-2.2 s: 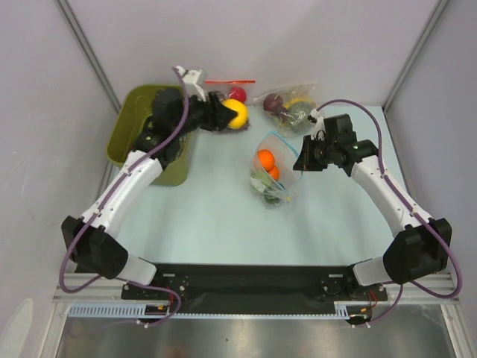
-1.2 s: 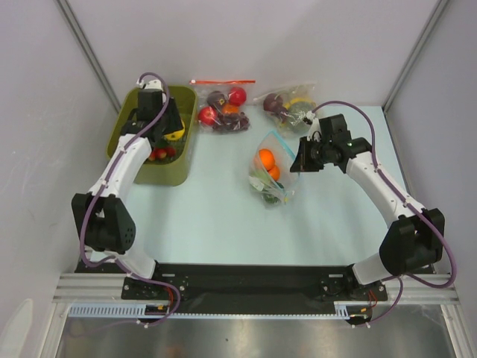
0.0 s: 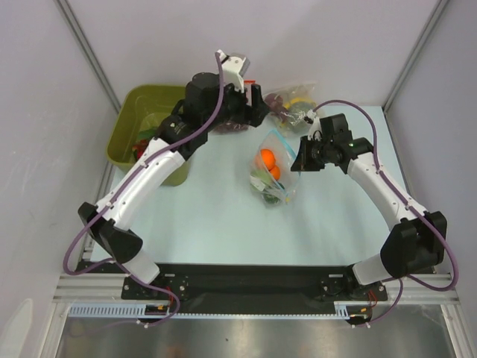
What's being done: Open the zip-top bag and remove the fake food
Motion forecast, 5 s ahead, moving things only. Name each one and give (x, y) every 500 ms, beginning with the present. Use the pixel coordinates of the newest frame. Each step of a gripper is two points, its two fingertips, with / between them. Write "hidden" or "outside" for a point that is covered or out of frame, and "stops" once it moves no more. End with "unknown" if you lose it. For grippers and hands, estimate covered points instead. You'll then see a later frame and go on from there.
light green fake cabbage: (261, 179) (261, 179) (261, 180) (260, 183) (261, 184) (263, 184) (265, 183) (266, 183) (266, 183) (269, 181) (273, 171)
fake orange: (265, 159) (265, 159) (265, 160) hidden hidden hidden hidden hidden hidden hidden (262, 180)
dark green fake avocado: (273, 194) (273, 194) (273, 195) (273, 195) (273, 194) (276, 192) (280, 189) stops
robot's left gripper: (248, 100)/(269, 107) (288, 145)/(300, 153) (274, 161)/(285, 168) (257, 168)/(269, 176) (250, 179)/(264, 188) (256, 181)/(262, 185) (262, 181)/(263, 182) (257, 176)/(272, 184) (257, 177)/(271, 185) (262, 170)/(276, 177) (265, 168)/(279, 174)

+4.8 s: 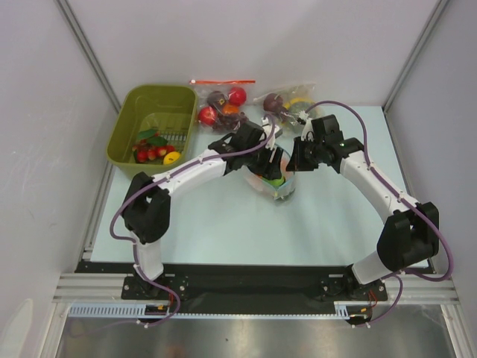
light green fake cabbage: (274, 177) (269, 160) (269, 146) (248, 118) (184, 105) (171, 127) (174, 142) hidden hidden (177, 139) (177, 139)
robot's left gripper: (266, 169)/(280, 176) (262, 154)/(276, 159) (260, 139)/(273, 143) (238, 112)/(248, 117) (172, 103)/(188, 101) (162, 128)/(179, 124) (159, 134)/(181, 130) (167, 115)/(190, 115) (260, 123)/(276, 136) (276, 160)/(286, 173) (266, 170)/(277, 180)

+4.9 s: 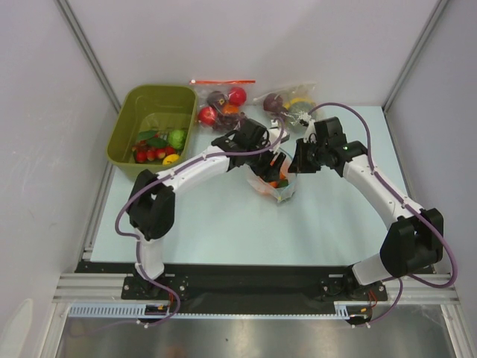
fake orange: (267, 184) (268, 185) (274, 183) (276, 183) (279, 183) (278, 176) (277, 169) (270, 149) (222, 119) (167, 107) (159, 106)
dark green fake avocado: (283, 189) (284, 190) (287, 192) (289, 192) (293, 194) (289, 192) (284, 191) stops
robot's left gripper: (267, 169)/(278, 180) (263, 170)/(275, 180) (259, 177)/(272, 188) (263, 179)/(274, 188) (269, 178)/(279, 187) (270, 175)/(280, 183) (267, 164)/(276, 172) (265, 146)/(272, 155) (212, 118)/(221, 123) (153, 111)/(169, 108) (149, 112)/(164, 108)

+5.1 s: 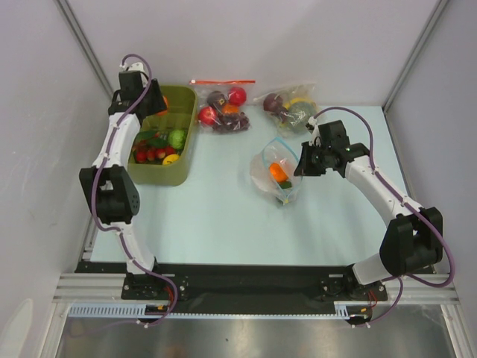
clear zip-top bag with blue zipper: (276, 172) (277, 171) (277, 171) (277, 172) (277, 173) (278, 174) (278, 177) (281, 177) (284, 177) (287, 177) (291, 177)
fake orange: (157, 105) (150, 118) stops
fake orange: (279, 172) (279, 172) (279, 172) (279, 172) (279, 173) (279, 174) (279, 174) (284, 171) (288, 168) (294, 169) (300, 171)
dark green fake avocado: (285, 191) (285, 191) (285, 191) (285, 191) (285, 192) (285, 192) (285, 192) (288, 191) (291, 190) (294, 190) (297, 189)
robot's left gripper: (150, 109)/(165, 105) (158, 106)/(181, 102) (212, 106)/(236, 111) (268, 132)/(290, 144) (272, 147)/(290, 158) (280, 159)/(295, 168) (274, 169)/(287, 177) (268, 176)/(284, 185) (274, 169)/(292, 180) (280, 165)/(298, 176) (286, 166)/(300, 175)

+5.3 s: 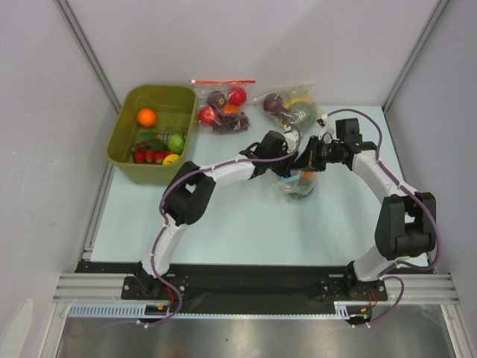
fake orange: (305, 172) (298, 169) (297, 168) (297, 167) (297, 167) (299, 166) (298, 168) (299, 167) (300, 166) (297, 168) (293, 170)
robot's left gripper: (291, 170)/(296, 173) (284, 172)/(289, 175) (284, 176)/(289, 180) (284, 178)/(291, 183) (290, 180)/(299, 185) (294, 178)/(303, 184) (291, 185)/(302, 193) (292, 184)/(304, 194) (293, 184)/(304, 192) (292, 190)/(301, 198) (287, 189)/(296, 198)
robot's right gripper: (292, 168)/(292, 168) (306, 166)/(308, 167) (309, 159)/(324, 165) (313, 166)/(326, 175) (310, 181)/(316, 186) (310, 192)/(311, 192) (311, 191)/(311, 191) (309, 190)/(309, 190) (309, 191)/(309, 191) (313, 189)/(313, 189) (314, 187)/(314, 187)

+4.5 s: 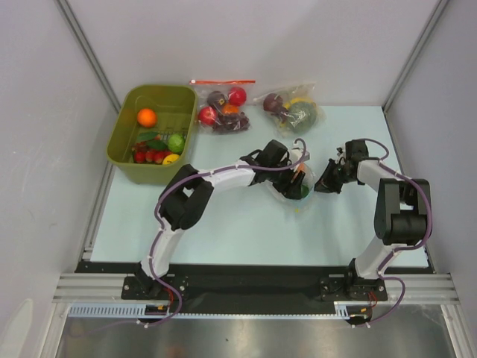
clear zip-top bag with blue zipper: (291, 184) (293, 185) (299, 175) (292, 177) (289, 176) (288, 175) (287, 174) stops
dark green fake avocado: (299, 190) (295, 189) (301, 169) (309, 153) (311, 149) (261, 128) (168, 115) hidden hidden hidden (175, 151)
robot's left gripper: (292, 190)/(301, 198) (287, 189)/(296, 198) (294, 172)/(302, 179) (303, 156)/(313, 163) (306, 151)/(315, 157) (261, 134)/(271, 140) (161, 120)/(176, 116) (151, 133)/(173, 126) (164, 122)/(189, 119) (280, 126)/(299, 141) (293, 169)/(302, 180)

